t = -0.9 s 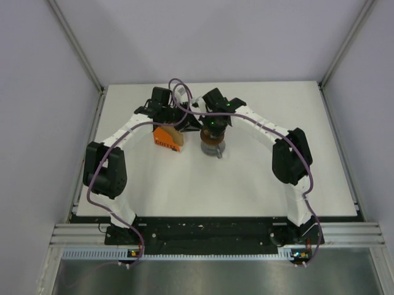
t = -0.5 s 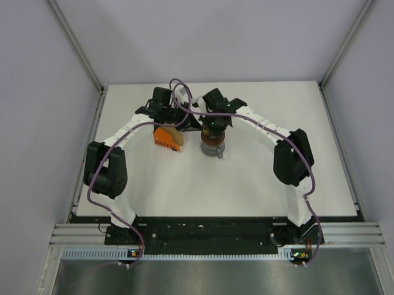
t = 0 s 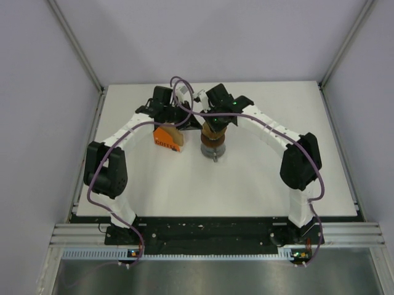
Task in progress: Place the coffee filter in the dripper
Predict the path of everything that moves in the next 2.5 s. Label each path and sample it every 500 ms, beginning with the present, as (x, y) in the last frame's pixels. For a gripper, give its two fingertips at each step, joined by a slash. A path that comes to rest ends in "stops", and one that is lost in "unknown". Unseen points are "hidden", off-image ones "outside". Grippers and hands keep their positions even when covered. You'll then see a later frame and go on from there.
robot's left gripper: (202, 128)/(202, 127) (202, 124)/(203, 124) (200, 125)/(204, 124) (187, 110)/(199, 109) (123, 101)/(141, 97) (104, 138)/(122, 131)
robot's right gripper: (212, 130)/(214, 128) (214, 124)/(217, 122) (214, 121)/(218, 118) (229, 109)/(243, 102) (270, 110)/(293, 110) (274, 131)/(295, 134)

